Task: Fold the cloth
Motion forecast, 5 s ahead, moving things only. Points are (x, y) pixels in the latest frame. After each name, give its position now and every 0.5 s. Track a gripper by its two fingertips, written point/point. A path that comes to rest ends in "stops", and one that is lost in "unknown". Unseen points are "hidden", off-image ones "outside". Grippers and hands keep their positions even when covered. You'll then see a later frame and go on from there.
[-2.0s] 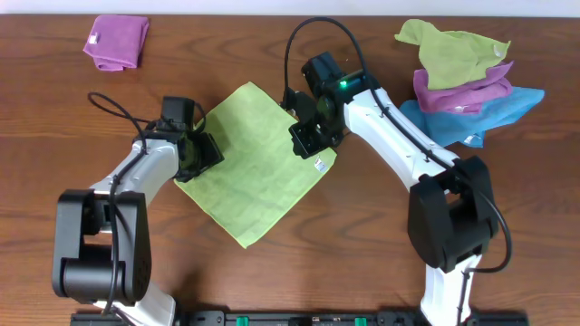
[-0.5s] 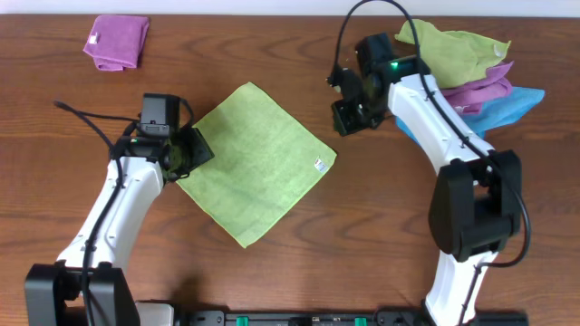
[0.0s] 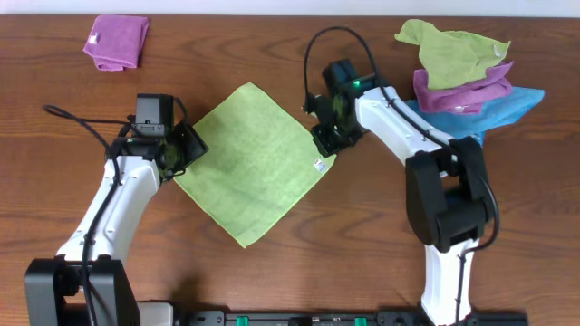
light green square cloth: (252, 165) (252, 165) (248, 173) (246, 180) (246, 180) (246, 180) (246, 180) (259, 168) (274, 153) stops
robot's left gripper: (179, 157)/(200, 141) (171, 155)/(191, 137) (154, 154)/(173, 134) (154, 154)/(173, 134) (158, 154)/(176, 133) (161, 154)/(179, 133) (161, 154)/(179, 133) (161, 154)/(179, 133) (170, 143)/(189, 124) (184, 167)/(203, 151) (180, 187)/(200, 171)
robot's right gripper: (321, 151)/(321, 151) (326, 160)/(326, 160) (292, 211)/(292, 211) (309, 154)/(309, 154) (271, 109)/(271, 109) (266, 113)/(266, 113) (267, 115)/(267, 115) (299, 109)/(299, 109) (307, 103)/(320, 101) (340, 110)/(355, 108) (354, 179)/(380, 175)

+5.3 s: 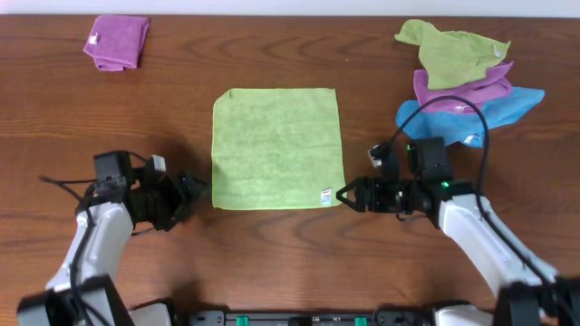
light green square cloth: (277, 149) (277, 149) (277, 149) (277, 149) (277, 149) (277, 148) (275, 140) (274, 121) (275, 109) stops
robot's left gripper: (191, 202)/(208, 182) (207, 201)/(220, 180) (217, 200)/(227, 180) (217, 200)/(226, 183) (218, 200)/(225, 185) (220, 199)/(220, 198) (215, 185)/(216, 185) (218, 127)/(218, 127) (219, 89)/(219, 89) (219, 108)/(220, 107) (212, 100)/(212, 100)
robot's right gripper: (338, 196)/(356, 197) (338, 199)/(355, 205) (340, 197)/(358, 203) (338, 195)/(353, 200) (334, 198)/(343, 202) (337, 201)/(337, 201) (334, 171)/(334, 171) (337, 135)/(337, 135) (338, 94)/(338, 94) (338, 106)/(338, 106) (332, 113)/(332, 113)

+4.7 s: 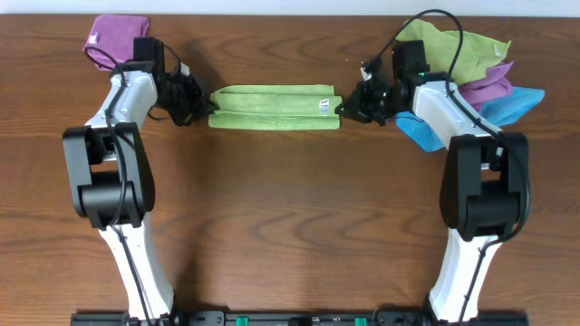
light green square cloth: (275, 108) (275, 108) (275, 108) (275, 108) (275, 108) (276, 112) (280, 122) stops
robot's left gripper: (215, 106)/(216, 105) (212, 101)/(212, 100) (198, 107)/(214, 93) (222, 88)/(223, 88) (224, 105)/(224, 104) (221, 122)/(222, 122) (224, 118)/(224, 118) (229, 100)/(229, 100) (232, 113)/(233, 113) (232, 125)/(233, 125) (232, 125)/(233, 124)
robot's right gripper: (337, 110)/(337, 110) (332, 113)/(332, 113) (343, 104)/(346, 105) (336, 90)/(336, 90) (331, 97)/(331, 97) (332, 120)/(332, 120) (335, 131)/(335, 131) (334, 127)/(334, 127) (334, 126)/(334, 126) (333, 125)/(334, 125) (393, 71)/(424, 76)

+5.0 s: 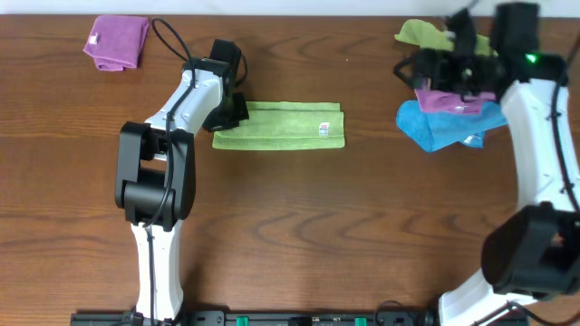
light green square cloth: (279, 126) (279, 126) (279, 126) (279, 126) (293, 120) (306, 119) (307, 119) (299, 118) stops
robot's left gripper: (232, 125)/(233, 124) (232, 123)/(233, 123) (233, 122)/(234, 122) (233, 122)/(234, 122) (233, 118)/(234, 118) (195, 72)/(195, 72) (188, 70)/(189, 70) (186, 76)/(186, 76) (185, 77)/(186, 76) (184, 73)/(185, 73) (159, 69)/(165, 65)
robot's right gripper: (393, 71)/(424, 76) (347, 119)/(362, 129) (333, 121)/(347, 131) (322, 122)/(332, 131) (334, 117)/(334, 117) (363, 106)/(363, 106) (328, 108)/(328, 108) (313, 109)/(313, 109) (289, 113)/(289, 113) (260, 126)/(276, 119) (285, 95)/(285, 95)

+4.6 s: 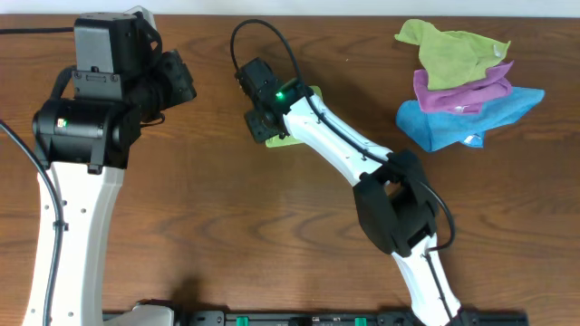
light green square cloth: (295, 117) (295, 117) (295, 117) (295, 117) (295, 117) (288, 120) (292, 127) (211, 49) (161, 16) (135, 17) (116, 18)
robot's left gripper: (184, 73)/(184, 73) (160, 70)/(167, 66) (212, 99)/(235, 81) (246, 123)/(268, 101) (255, 123)/(281, 107) (262, 126)/(284, 112) (275, 136)/(275, 136) (220, 40)/(220, 39) (126, 21)/(126, 21) outside (117, 16)/(117, 15)
robot's right gripper: (259, 128)/(275, 121) (297, 91)/(297, 91) (339, 90)/(339, 90) (341, 98)/(341, 98) (331, 105)/(331, 105) (313, 110)/(313, 110) (315, 116)/(315, 116) (344, 80)/(344, 80) stops

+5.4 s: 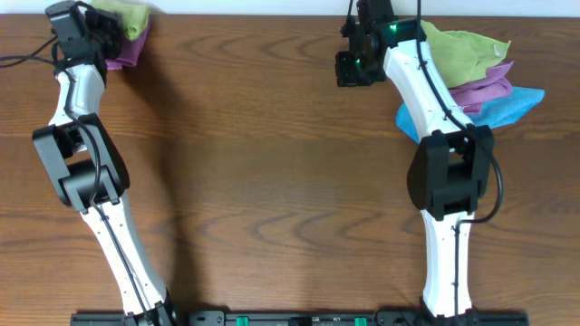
light green square cloth: (120, 20) (121, 30) stops
robot's left gripper: (119, 19)/(119, 19) (114, 42)/(115, 9) (103, 62)/(103, 28) (70, 67)/(94, 32) (89, 78)/(141, 63) (106, 138)/(158, 130) (112, 153)/(161, 140) (102, 145)/(155, 136) (121, 152)/(174, 153) (135, 194)/(183, 193) (134, 200)/(181, 196)
robot's right gripper: (343, 79)/(343, 79) (343, 79)/(343, 79) (343, 79)/(343, 79) (334, 75)/(374, 70) (391, 80)/(450, 70) (424, 156)/(489, 145) (434, 175)/(500, 167) stops

